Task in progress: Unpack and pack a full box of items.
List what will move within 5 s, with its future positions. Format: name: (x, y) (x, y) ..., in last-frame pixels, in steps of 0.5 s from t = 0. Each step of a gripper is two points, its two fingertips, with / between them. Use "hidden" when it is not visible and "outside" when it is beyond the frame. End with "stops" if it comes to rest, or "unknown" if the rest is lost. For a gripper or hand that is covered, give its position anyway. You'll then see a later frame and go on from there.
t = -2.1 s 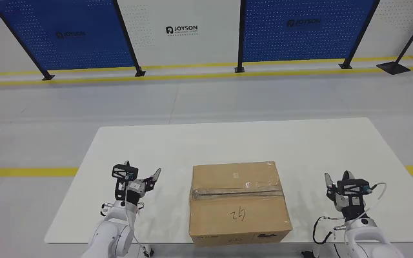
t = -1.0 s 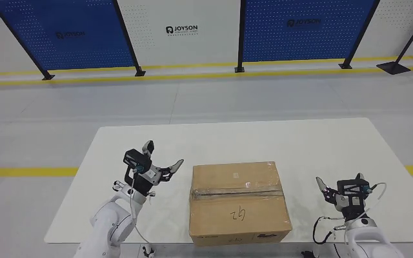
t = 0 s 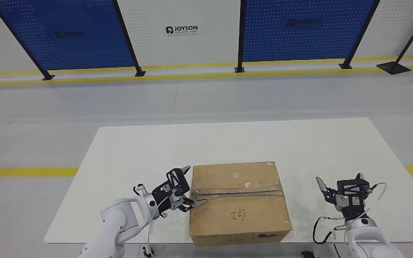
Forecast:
strip of clear packing tape: (237, 192) (238, 191) (238, 189) (239, 188) (241, 187) (243, 188) (247, 181) (255, 172) (261, 168) (264, 168) (264, 168)
left gripper: (190, 166)/(207, 201) (194, 172)/(206, 196) (198, 178)/(204, 191) (202, 182)/(203, 187) (204, 182)/(205, 186) (208, 179)/(208, 183) (214, 167)/(214, 169) (227, 151)/(228, 153) (237, 144)/(238, 147) (243, 144)/(243, 146) (243, 144)/(245, 150)
right gripper: (317, 177)/(360, 173) (317, 177)/(360, 173) (317, 177)/(360, 173) (317, 177)/(360, 173) (317, 177)/(360, 173) (317, 177)/(360, 173) (317, 177)/(360, 173) (310, 177)/(350, 165) (291, 193)/(325, 170) (276, 200)/(307, 177) (272, 187)/(305, 170)

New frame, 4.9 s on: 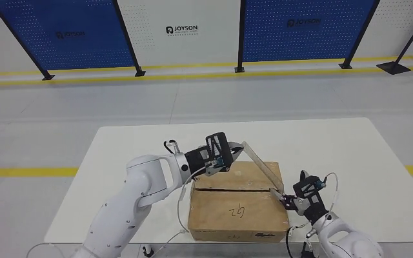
strip of clear packing tape: (264, 168) (267, 168) (289, 168) (314, 184) (316, 185) (305, 183) stops
left gripper: (243, 145)/(244, 147) (241, 141)/(247, 159) (225, 128)/(240, 169) (203, 131)/(220, 166) (184, 138)/(203, 170) (182, 140)/(202, 172) (182, 140)/(201, 171) (168, 138)/(189, 167) (154, 138)/(177, 164) stops
right gripper: (270, 189)/(303, 171) (279, 179)/(316, 168) (294, 177)/(332, 176) (311, 180)/(348, 181) (339, 181)/(377, 182) (355, 177)/(394, 176) (320, 184)/(355, 171) (304, 189)/(323, 180) (294, 193)/(295, 191) (292, 178)/(287, 188) (293, 169)/(285, 184)

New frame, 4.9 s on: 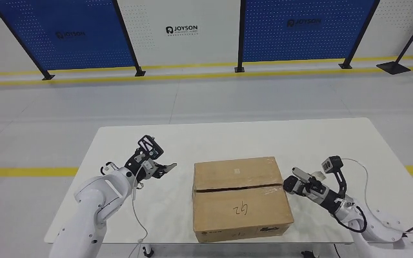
left gripper: (154, 138)/(177, 164) (154, 138)/(177, 164) (154, 138)/(177, 164) (154, 138)/(177, 164) (154, 138)/(177, 164) (170, 137)/(192, 167) (188, 138)/(210, 171) (208, 152)/(227, 182) (220, 161)/(236, 189) (221, 156)/(231, 185) (222, 138)/(226, 169)
right gripper: (293, 169)/(285, 184) (295, 169)/(286, 184) (295, 171)/(286, 185) (291, 189)/(281, 196) (286, 220)/(276, 221) (297, 209)/(283, 212) (312, 191)/(294, 199) (314, 190)/(297, 199) (316, 192)/(300, 202) stops

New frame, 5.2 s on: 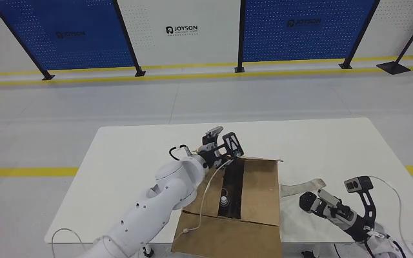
small silver-capped bottle: (224, 201) (224, 201) (224, 201) (224, 201) (224, 201) (224, 201) (224, 201) hidden (226, 210) (225, 212) (223, 214)
white tape roll: (222, 193) (222, 193) (222, 193) (222, 193) (222, 193) (222, 193) hidden hidden (225, 203) (224, 205) (224, 207)
left gripper: (223, 128)/(225, 160) (225, 124)/(226, 154) (231, 131)/(228, 155) (241, 153)/(234, 167) (251, 175)/(240, 179) (258, 188)/(245, 188) (261, 190)/(248, 191) (270, 198)/(253, 197) (271, 195)/(254, 195) (274, 189)/(258, 190) (278, 183)/(262, 185)
right gripper: (319, 191)/(301, 200) (327, 190)/(308, 200) (330, 189)/(311, 201) (324, 190)/(307, 203) (319, 191)/(303, 204) (307, 190)/(294, 204) (286, 187)/(280, 203) (282, 184)/(282, 202) (285, 182)/(282, 200) (293, 179)/(286, 197) (302, 175)/(290, 194)

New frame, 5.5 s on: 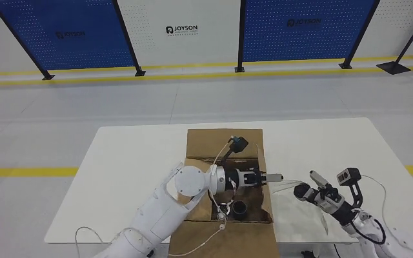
cardboard box: (225, 194) (225, 194) (225, 194) (225, 194) (225, 194) (225, 194) (225, 194) (225, 194) (225, 194) (222, 193) (216, 191)
strip of clear packing tape: (305, 195) (308, 202) (308, 203) (308, 203) (308, 203) (308, 203) hidden hidden hidden hidden hidden
small silver-capped bottle: (221, 217) (221, 217) (221, 217) (221, 217) (221, 217) (221, 217) (221, 217) (221, 217) (221, 217) (218, 216) (213, 214)
black cup: (239, 210) (239, 210) (239, 210) (239, 210) (239, 210) (239, 210) (239, 210) (239, 210) (239, 210) (236, 209) (231, 207)
white bottle: hidden hidden hidden (241, 185) (241, 185) (241, 185) (241, 185) (241, 185) (241, 185) (238, 184) (232, 182)
left gripper: (283, 177)/(267, 180) (304, 190)/(284, 190) (292, 172)/(273, 174) (267, 160)/(247, 162) (221, 155)/(196, 155) (176, 150)/(146, 148) (176, 150)/(146, 148) (176, 150)/(146, 148) (176, 150)/(146, 148) (168, 148)/(137, 147) (153, 144)/(123, 145)
right gripper: (311, 172)/(295, 190) (359, 175)/(333, 192) (357, 169)/(331, 185) (345, 167)/(321, 182) (318, 171)/(298, 185) (291, 174)/(276, 188) (228, 179)/(232, 195) (221, 178)/(226, 195) (219, 178)/(224, 195) (212, 176)/(220, 194) (201, 174)/(213, 192)

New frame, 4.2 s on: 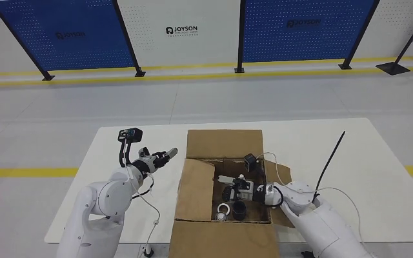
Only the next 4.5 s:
cardboard box: (225, 194) (219, 192) (214, 190) (212, 189) (209, 189) stops
small silver-capped bottle: (221, 217) (216, 215) (210, 213) (209, 212) (207, 212) stops
black cup: (239, 210) (234, 208) (228, 206) (227, 205) (226, 205) stops
white tape roll: (223, 209) (218, 207) (214, 206) (212, 205) (211, 205) stops
white bottle: (241, 185) (236, 183) (230, 181) (229, 181) (227, 181) hidden hidden hidden hidden hidden
left gripper: (176, 150)/(146, 148) (162, 146)/(132, 146) (148, 143)/(117, 144) (145, 142)/(114, 145) (141, 142)/(110, 145) (141, 142)/(110, 145) (123, 139)/(92, 145) (115, 138)/(81, 146) stops
right gripper: (218, 178)/(223, 195) (207, 175)/(217, 193) (197, 173)/(211, 191) (192, 173)/(205, 192) (187, 174)/(200, 192) (182, 168)/(194, 185) (169, 167)/(183, 181) (162, 169)/(176, 182) (147, 178)/(164, 189) (138, 185)/(158, 194)

